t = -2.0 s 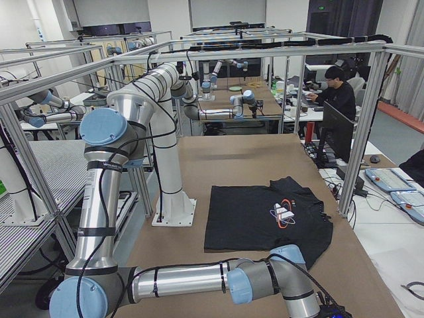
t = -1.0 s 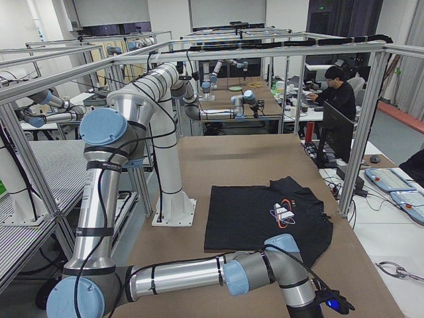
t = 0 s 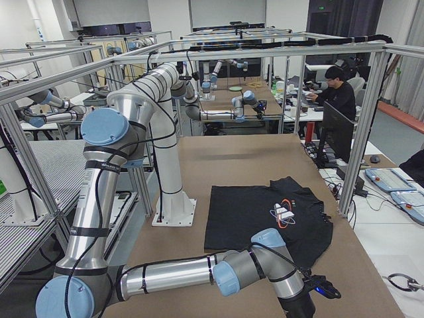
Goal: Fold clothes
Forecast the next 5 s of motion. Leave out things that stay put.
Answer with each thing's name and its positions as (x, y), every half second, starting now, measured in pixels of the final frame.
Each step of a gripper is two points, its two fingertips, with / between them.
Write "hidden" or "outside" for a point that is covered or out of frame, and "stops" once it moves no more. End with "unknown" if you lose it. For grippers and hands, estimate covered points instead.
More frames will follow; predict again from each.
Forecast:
metal reacher tool: (407, 284) (408, 290) (410, 296) (408, 290) (401, 263) (393, 247) (390, 245) stops
left gripper: (260, 120)/(262, 119) (269, 135)/(272, 131) (278, 149)/(282, 143) (284, 162)/(288, 155) (285, 173)/(287, 167) (286, 179)/(287, 175) (285, 179)/(288, 175) (286, 178)/(290, 174) (287, 178)/(293, 174) (287, 179)/(293, 173) (289, 176)/(291, 172)
right gripper: outside outside outside (326, 287)/(309, 277) (316, 276)/(301, 265) (310, 270)/(297, 259) stops

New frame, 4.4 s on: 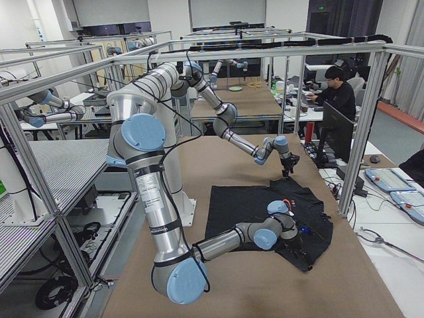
left gripper: (287, 179)/(293, 174) (289, 176)/(291, 172) (291, 174)/(290, 170) (290, 175)/(289, 172) (289, 176)/(290, 174) (288, 178)/(290, 175) (288, 178)/(290, 177) (289, 179)/(290, 178) (289, 181)/(290, 181) (288, 184)/(290, 184) (288, 188)/(289, 187)

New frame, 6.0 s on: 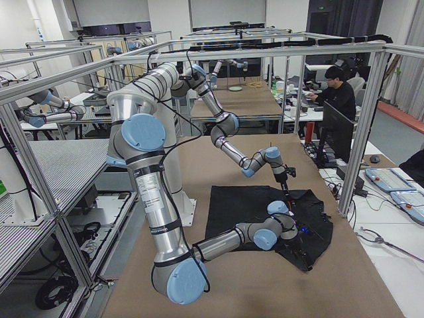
left gripper: (287, 197)/(288, 196) (285, 200)/(287, 199) (285, 202)/(286, 201) (284, 204)/(286, 203) (283, 205)/(285, 204) (282, 206)/(284, 205) (282, 206)/(284, 205) (282, 206)/(284, 205) (284, 205)/(286, 204) (287, 201)/(288, 200) (289, 197)/(291, 196)
right gripper: (310, 270)/(297, 259) (310, 270)/(298, 259) (311, 269)/(302, 260) (311, 269)/(307, 260) (308, 273)/(306, 263) (304, 277)/(304, 267) (303, 275)/(303, 268) (301, 271)/(303, 268) (302, 261)/(304, 260) (300, 241)/(301, 240) (295, 215)/(297, 214)

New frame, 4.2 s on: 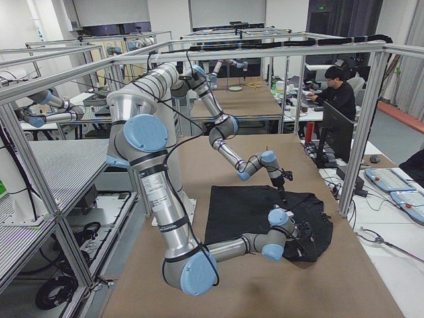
left gripper: (285, 204)/(286, 203) (288, 200)/(289, 199) (290, 196)/(291, 194) (289, 195)/(291, 192) (288, 193)/(290, 190) (274, 190)/(276, 186) (254, 186)/(255, 183) (234, 182)/(235, 179) (215, 185)/(215, 182) (212, 186)/(213, 183) (212, 186)/(213, 184)
right gripper: (303, 258)/(304, 256) (298, 231)/(300, 230) (294, 208)/(295, 206) (291, 211)/(292, 207) (288, 214)/(288, 208) (274, 217)/(273, 211) (254, 221)/(253, 215) (234, 225)/(232, 219) (220, 238)/(219, 231) stops

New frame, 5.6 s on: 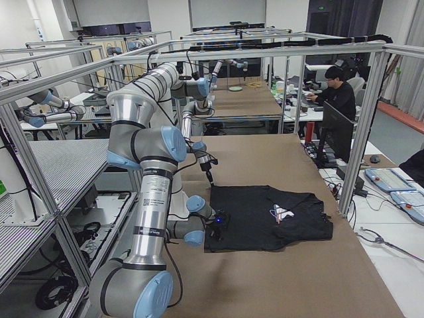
black printed T-shirt: (264, 219) (264, 219) (264, 219) (264, 219) (264, 219) (264, 219) (264, 219) (265, 218) (268, 217) (272, 215) (265, 213)
left gripper: (212, 187)/(213, 185) (212, 186)/(214, 185) (213, 186)/(214, 185) (213, 185)/(214, 185) (213, 185)/(214, 185) (213, 185)/(214, 185) (213, 185)/(214, 185) (216, 183)/(217, 183) (227, 177)/(228, 176) (238, 170)/(239, 169) (236, 164)/(237, 163)
right gripper: (219, 241)/(217, 234) (219, 241)/(217, 234) (219, 242)/(217, 234) (212, 249)/(211, 242) (206, 253)/(206, 247) (204, 251)/(205, 249) (204, 249)/(205, 247) (207, 244)/(208, 243) (217, 233)/(218, 231) (227, 221)/(229, 220) (224, 213)/(226, 211)

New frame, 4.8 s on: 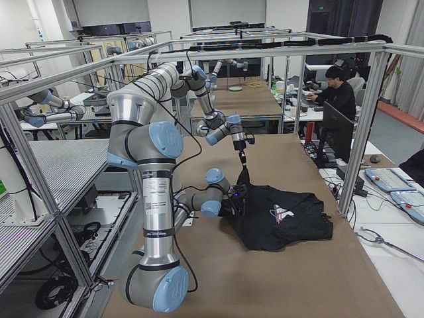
black printed T-shirt: (274, 214) (253, 212) (232, 209) (232, 211) (239, 214) (247, 215) (251, 215) stops
left gripper: (244, 166)/(245, 166) (225, 160)/(226, 159) (206, 153)/(207, 153) (214, 158)/(216, 158) (233, 162)/(235, 162) (255, 165)/(256, 165) (269, 173)/(270, 173) (272, 179)/(273, 176) (265, 181)/(267, 177) (253, 181)/(256, 178) (240, 180)/(245, 179)
right gripper: (233, 215)/(235, 213) (213, 210)/(214, 209) (192, 205)/(193, 204) (193, 209)/(194, 208) (210, 218)/(212, 216) (234, 227)/(235, 226) (248, 231)/(249, 230) (254, 236)/(254, 231) stops

